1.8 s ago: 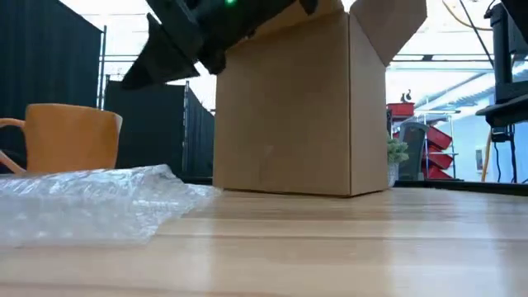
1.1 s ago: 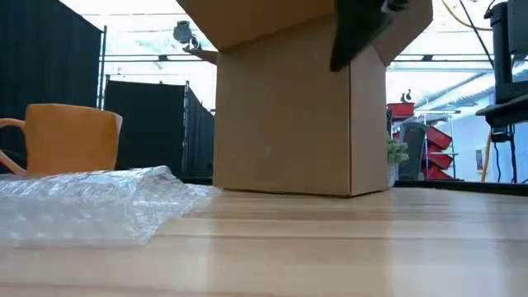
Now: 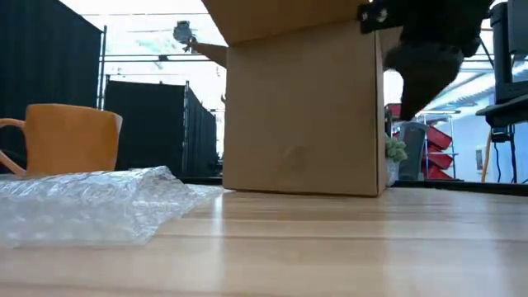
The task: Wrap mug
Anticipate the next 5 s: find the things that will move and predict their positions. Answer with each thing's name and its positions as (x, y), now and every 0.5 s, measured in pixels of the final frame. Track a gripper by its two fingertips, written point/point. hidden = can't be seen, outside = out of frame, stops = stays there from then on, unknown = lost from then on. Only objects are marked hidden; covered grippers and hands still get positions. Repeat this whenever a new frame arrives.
bubble wrap sheet: (87, 205) (87, 205) (87, 205) (87, 205) (87, 205) (87, 205) (85, 206) (85, 206) (92, 179) (101, 145) (101, 148)
cardboard box: (304, 95) (304, 95) (304, 95) (308, 95) (313, 95) (312, 94) (295, 94) (289, 95) (288, 95) (288, 94) (293, 87)
right gripper: (401, 119)/(407, 118) (381, 120)/(419, 121) (361, 121)/(432, 124) (295, 90)/(377, 89) (229, 58)/(322, 54) (159, 122)/(204, 131) (171, 179)/(163, 167) (161, 171)/(153, 161) (166, 126)/(165, 123) (177, 75)/(182, 78) (194, 86)/(214, 90)

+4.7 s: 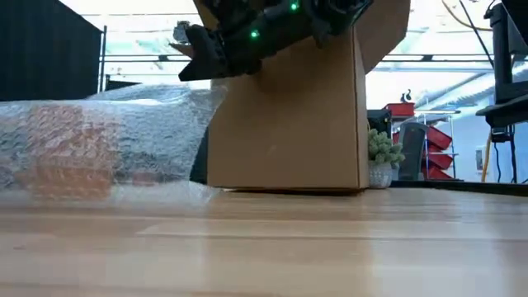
orange mug: (64, 150) (64, 150) (64, 150) (64, 150) (64, 150) (64, 150) (66, 150) (74, 149) (84, 146) (88, 148) (91, 151)
bubble wrap sheet: (101, 145) (101, 148) (101, 150) (105, 150) (106, 150) (104, 150) (103, 149) (105, 144) (112, 142) stops
left gripper: outside outside (88, 77)/(96, 76) (85, 85)/(93, 83) (87, 87)/(95, 85) (81, 105)/(90, 104) (76, 128)/(86, 126) (85, 142)/(95, 142) (91, 132)/(101, 131) (98, 121)/(108, 120) (104, 110)/(116, 108)
right gripper: (179, 77)/(184, 80) (199, 93)/(208, 93) (213, 110)/(193, 102) (182, 95)/(181, 95) (165, 88)/(171, 91) (162, 95)/(167, 99) (161, 104)/(166, 107) (160, 105)/(167, 110) (166, 103)/(177, 111) (173, 106)/(182, 113) (179, 110)/(186, 115)

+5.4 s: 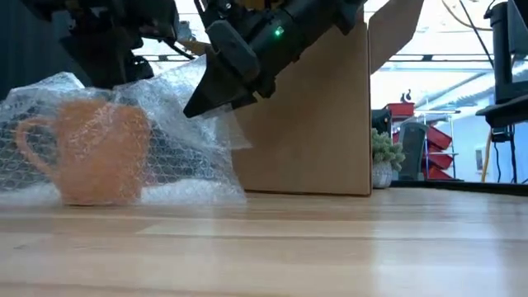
orange mug: (94, 153) (94, 153) (94, 153) (95, 153) (94, 152) (79, 147) (45, 141) (41, 141) (38, 141) (37, 141) (48, 141)
bubble wrap sheet: (117, 140) (117, 140) (117, 140) (120, 144) (121, 143) (128, 138) (122, 135) (119, 136) (118, 135) (116, 130) (122, 129)
left gripper: (110, 101)/(121, 99) (112, 92)/(125, 92) (106, 104)/(120, 102) (101, 142)/(113, 141) (101, 155)/(112, 154) (86, 147)/(98, 146) (55, 133)/(69, 132) (52, 130)/(65, 129) (51, 120)/(64, 119) (54, 93)/(68, 92) (86, 83)/(99, 81)
right gripper: (184, 112)/(190, 116) (184, 113)/(190, 117) (184, 114)/(190, 118) (184, 114)/(190, 119) (196, 114)/(200, 116) (242, 96)/(241, 84) (283, 88)/(281, 67) (293, 94)/(289, 84) (295, 94)/(290, 86) (291, 91)/(286, 83) (292, 91)/(287, 82)

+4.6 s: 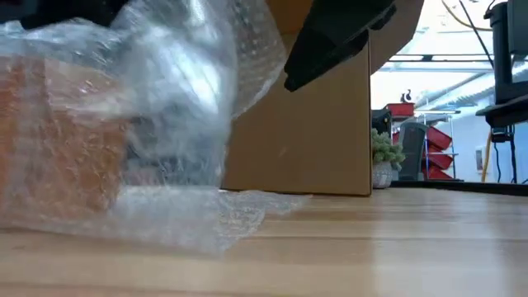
orange mug: (36, 141) (48, 141) (48, 141) (48, 141) (51, 141) (53, 141) (53, 141) (53, 141) (69, 141) (86, 140) (89, 140)
bubble wrap sheet: (116, 129) (122, 128) (120, 126) (118, 125) (121, 129) (124, 134) (124, 134) (124, 134) (135, 133) (146, 132) (147, 135)
left gripper: (55, 87)/(68, 86) (86, 79)/(99, 77) (87, 54)/(100, 52) (91, 26)/(100, 25) (75, 76)/(86, 75) (59, 125)/(73, 125) (59, 126)/(73, 125) (59, 126)/(73, 125) (68, 120)/(82, 119) (77, 114)/(91, 113) (78, 112)/(91, 111)
right gripper: (290, 91)/(285, 82) (292, 91)/(287, 82) (292, 91)/(287, 82) (292, 95)/(286, 86) (290, 116)/(283, 106) (289, 136)/(280, 127) (282, 144)/(273, 137) (247, 97)/(237, 72) (202, 83)/(194, 64) (157, 69)/(152, 56) (146, 73)/(141, 62)

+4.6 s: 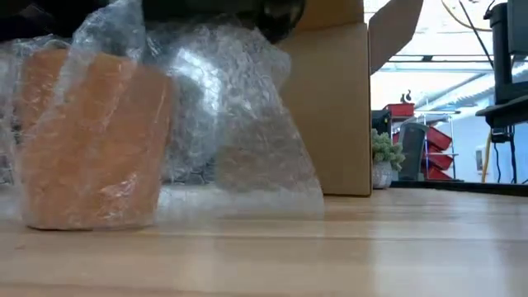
orange mug: (89, 140) (89, 140) (89, 140) (91, 140) (91, 139) (90, 140) (87, 140) (82, 140) stops
bubble wrap sheet: (148, 132) (146, 136) (144, 138) (144, 134) (144, 134) (144, 136) stops
left gripper: (79, 113)/(92, 112) (77, 112)/(91, 111) (79, 103)/(92, 102) (93, 58)/(105, 57) (94, 43)/(105, 41) (75, 76)/(88, 75) (71, 93)/(84, 92) (73, 98)/(86, 97) (74, 103)/(87, 102) (89, 52)/(102, 50) (89, 35)/(104, 33)
right gripper: (148, 66)/(144, 54) (145, 75)/(140, 64) (143, 82)/(137, 70) stops

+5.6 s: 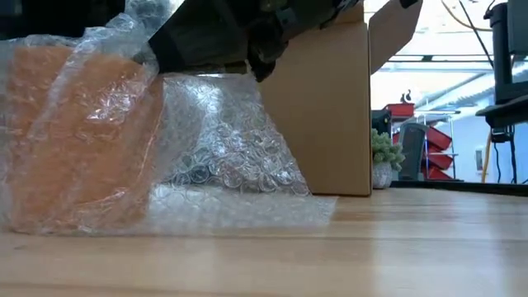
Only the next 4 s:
orange mug: (78, 139) (71, 139) (75, 136) (75, 134) (70, 134) stops
left gripper: (74, 83)/(87, 82) (66, 115)/(79, 114) (69, 97)/(82, 96) (68, 88)/(82, 87) (69, 80)/(83, 78) (83, 53)/(98, 51) (106, 28)/(121, 26) (94, 46)/(110, 44) (83, 63)/(98, 61)
right gripper: (140, 81)/(134, 69) (143, 79)/(137, 68) (139, 69)/(133, 58) (137, 67)/(131, 56) (138, 72)/(132, 61) stops

